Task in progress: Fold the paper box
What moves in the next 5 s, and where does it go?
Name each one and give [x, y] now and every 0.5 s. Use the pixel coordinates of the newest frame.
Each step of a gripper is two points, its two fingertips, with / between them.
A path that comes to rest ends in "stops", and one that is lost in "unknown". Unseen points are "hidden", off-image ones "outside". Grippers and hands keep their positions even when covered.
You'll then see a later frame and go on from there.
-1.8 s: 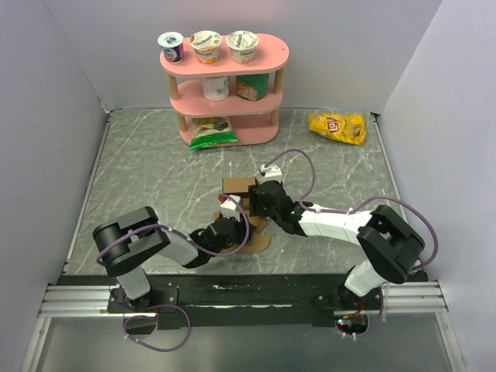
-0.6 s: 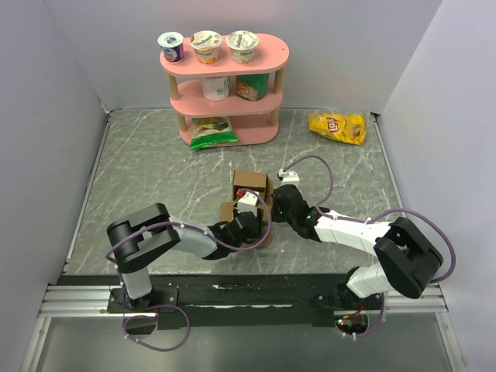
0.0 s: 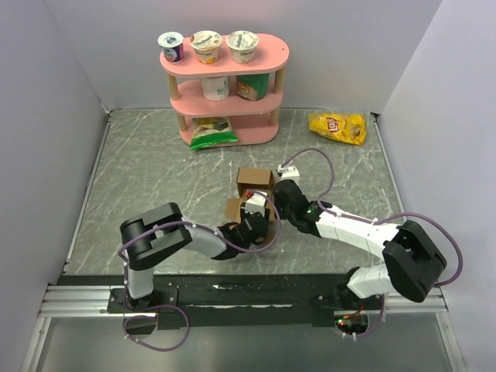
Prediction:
brown paper box: [253, 205] [252, 207] [250, 209] [248, 213] [249, 213] [245, 212] [241, 211] [244, 210] [247, 209] [249, 209] [253, 211]
robot's left gripper: [256, 217]/[267, 220] [256, 218]/[267, 221] [248, 225]/[268, 232] [230, 219]/[253, 229] [211, 205]/[231, 211] [220, 202]/[236, 207] [226, 193]/[236, 196] [231, 193]/[234, 194] [232, 194]/[234, 195] [232, 194]/[234, 195] [236, 196]/[238, 196]
robot's right gripper: [277, 206]/[278, 206] [274, 203]/[275, 203] [267, 210]/[275, 209] [255, 209]/[277, 205] [274, 195]/[295, 194] [266, 215]/[286, 210] [260, 212]/[280, 207] [252, 209]/[273, 204] [254, 200]/[276, 198] [251, 194]/[272, 189] [265, 189]/[267, 188]

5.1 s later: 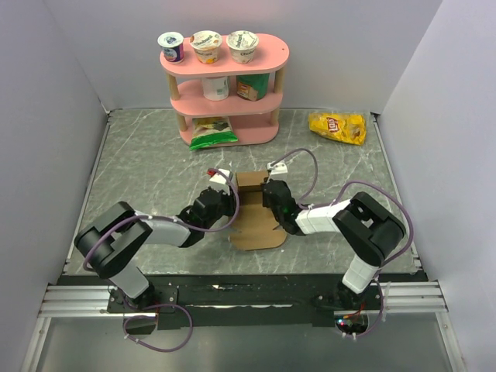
brown paper box: [255, 211] [261, 209] [262, 216] [263, 221] [263, 225] [260, 225] [257, 226] [255, 225] [256, 222] [247, 214] [240, 209]
robot's left gripper: [235, 195]/[241, 197] [221, 195]/[240, 205] [227, 200]/[242, 213] [232, 200]/[245, 212] [235, 200]/[246, 209] [233, 203]/[243, 212] [231, 204]/[241, 212] [228, 202]/[238, 209] [227, 203]/[237, 210] [213, 205]/[226, 205] [210, 205]/[222, 202]
robot's right gripper: [266, 189]/[266, 189] [264, 185]/[264, 185] [261, 196]/[261, 196] [260, 203]/[260, 203] [260, 203]/[260, 203] [255, 202]/[260, 199] [254, 201]/[255, 201] [253, 202]/[253, 202] [249, 201]/[263, 198] [253, 200]/[278, 195] [265, 210]/[288, 216]

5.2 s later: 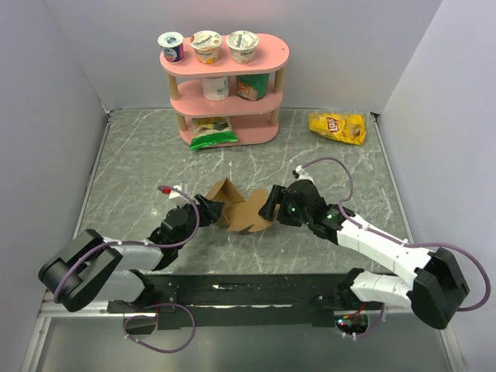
brown paper box: [238, 207] [247, 202] [254, 195] [251, 199] [247, 203] [247, 204] [247, 204] [248, 204] [253, 200] [258, 193] [259, 194]
robot's left gripper: [211, 205]/[223, 202] [210, 210]/[228, 210] [206, 206]/[224, 212] [210, 196]/[228, 202] [218, 183]/[233, 193] [218, 178]/[235, 191] [229, 180]/[236, 187] [236, 185]/[237, 186] stops
robot's right gripper: [260, 212]/[279, 216] [274, 198]/[275, 198] [279, 186]/[280, 185] [265, 188]/[266, 187] [261, 190]/[262, 188] [258, 191]/[259, 189] [257, 192]/[258, 190] [254, 190]/[256, 188] [245, 197]/[264, 178] [270, 200]/[292, 190] [275, 188]/[295, 178]

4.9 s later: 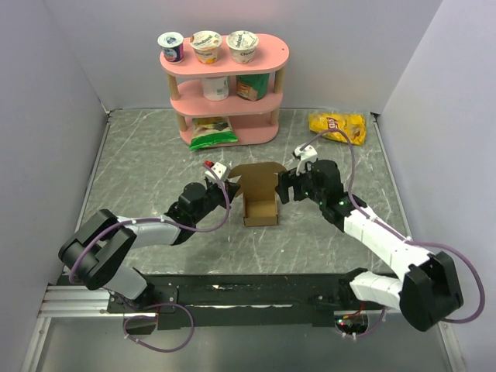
brown paper box: [259, 194] [258, 193] [257, 192] [258, 193] [262, 200] [261, 205] [260, 208] [260, 212] [262, 216] [264, 215] [267, 216]
robot's left gripper: [240, 186]/[240, 186] [240, 186]/[240, 186] [244, 184]/[244, 184] [245, 184]/[245, 184] [250, 194]/[250, 194] [252, 194]/[252, 194] [253, 197]/[253, 197] [252, 206]/[252, 206] [251, 211]/[251, 211] stops
robot's right gripper: [276, 188]/[296, 179] [275, 183]/[285, 177] [277, 181]/[277, 181] [276, 181]/[276, 181] [279, 186]/[279, 186] [281, 196]/[281, 196] [280, 199]/[280, 199] [281, 201]/[281, 201] [280, 199]/[280, 199] [282, 212]/[282, 212] [273, 234]/[297, 231]

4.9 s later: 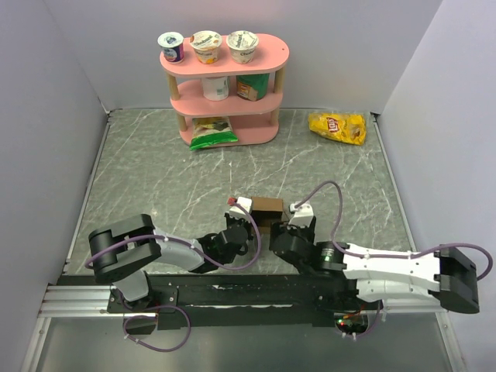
brown paper box: [267, 215] [267, 217] [267, 218] [266, 223] [266, 230] [263, 230] [263, 231] [263, 232] [263, 235] [263, 237] [263, 239]
robot's left gripper: [251, 214]/[251, 214] [250, 214]/[250, 214] [248, 215]/[252, 216] [234, 220]/[256, 232] [235, 234]/[254, 251] [229, 223]/[244, 239] [230, 203]/[244, 206] [238, 215]/[250, 220] [227, 216]/[241, 219] [240, 221]/[251, 224] [251, 224]/[256, 226]
robot's right gripper: [272, 230]/[295, 228] [284, 225]/[302, 220] [268, 193]/[288, 192] [261, 208]/[279, 207] [262, 211]/[280, 212] [263, 211]/[282, 213] [264, 211]/[283, 213] [264, 211]/[284, 213] [265, 214]/[284, 216] [265, 215]/[284, 217] [270, 226]/[296, 227]

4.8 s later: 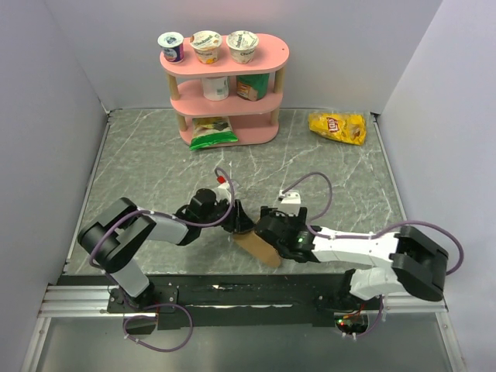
brown paper box: [263, 239] [263, 239] [263, 239] [258, 232] [266, 222] [277, 210] [266, 210] [261, 212] [261, 212] [260, 213] [255, 216]
robot's left gripper: [250, 224]/[256, 226] [243, 222]/[255, 227] [235, 216]/[251, 224] [226, 208]/[240, 218] [219, 206]/[233, 211] [230, 213]/[240, 215] [237, 202]/[245, 205] [243, 201]/[251, 205] [232, 191]/[243, 195] [223, 190]/[236, 196] [218, 194]/[232, 202]
robot's right gripper: [266, 221]/[291, 221] [274, 233]/[298, 230] [270, 218]/[288, 212] [267, 213]/[271, 213] [270, 210]/[273, 211] [279, 209]/[283, 210] [276, 205]/[288, 210] [290, 185]/[308, 188] [264, 196]/[284, 190] [266, 199]/[269, 197] [255, 203]/[256, 202]

